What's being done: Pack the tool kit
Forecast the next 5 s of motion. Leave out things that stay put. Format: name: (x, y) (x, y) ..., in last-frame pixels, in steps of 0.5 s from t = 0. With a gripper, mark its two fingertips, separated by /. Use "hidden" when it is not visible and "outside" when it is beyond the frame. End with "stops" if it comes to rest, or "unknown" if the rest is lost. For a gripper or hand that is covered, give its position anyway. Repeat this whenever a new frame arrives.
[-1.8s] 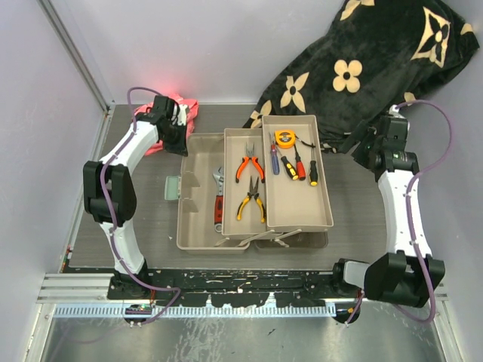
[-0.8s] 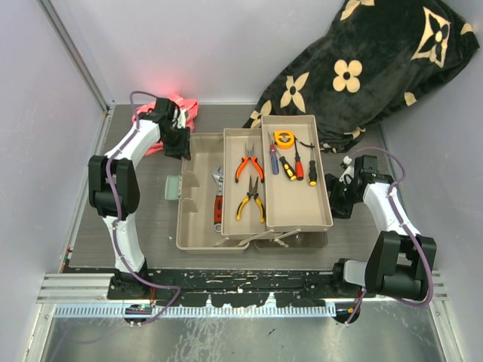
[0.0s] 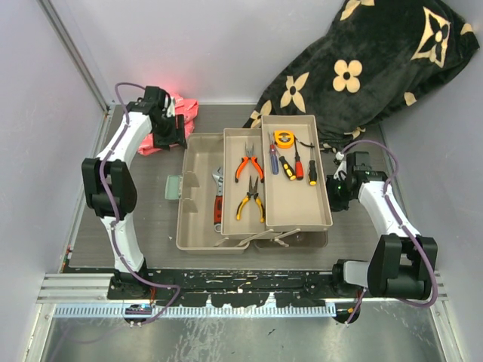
beige toolbox with translucent lid: (254, 186) (253, 185) (254, 184) (255, 181) (258, 177) (254, 175) (245, 171) (234, 174) (227, 179) (245, 186) (248, 187)
robot's left gripper: (170, 149)/(185, 147) (158, 151)/(173, 148) (155, 155)/(169, 150) (150, 163)/(163, 159) (155, 171)/(166, 168) (177, 178)/(188, 175) (179, 178)/(190, 175) (186, 177)/(197, 175) (190, 177)/(201, 174) (199, 188)/(210, 184) (202, 187)/(213, 184)
robot's right gripper: (318, 208)/(320, 209) (324, 203)/(326, 203) (328, 192)/(330, 192) (325, 178)/(328, 178) (320, 167)/(323, 166) (306, 161)/(308, 161) (277, 151)/(280, 150) (210, 158)/(230, 151) (201, 147)/(228, 140) (228, 149)/(251, 146) (231, 158)/(251, 156)

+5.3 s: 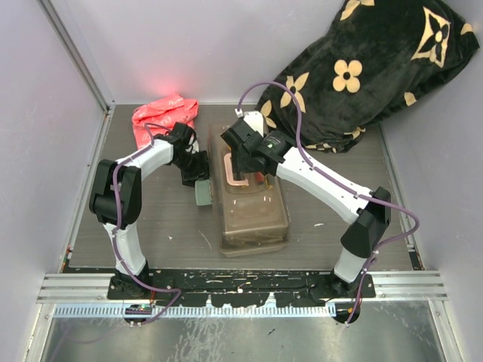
robot's left gripper: (202, 187)/(213, 183) (200, 185)/(211, 178) (195, 189)/(201, 179) (201, 187)/(203, 176) (207, 195)/(209, 183) (211, 196)/(213, 184) (211, 194)/(213, 183) (213, 194)/(215, 184) (216, 197)/(219, 187) (214, 181)/(220, 174) (198, 175)/(213, 174)
robot's right gripper: (241, 166)/(257, 164) (241, 165)/(256, 164) (241, 165)/(256, 164) (241, 165)/(256, 164) (241, 165)/(255, 164) (241, 165)/(254, 164) (241, 165)/(254, 164) (241, 165)/(254, 164) (243, 164)/(254, 164) (243, 163)/(258, 162) (243, 153)/(272, 152)

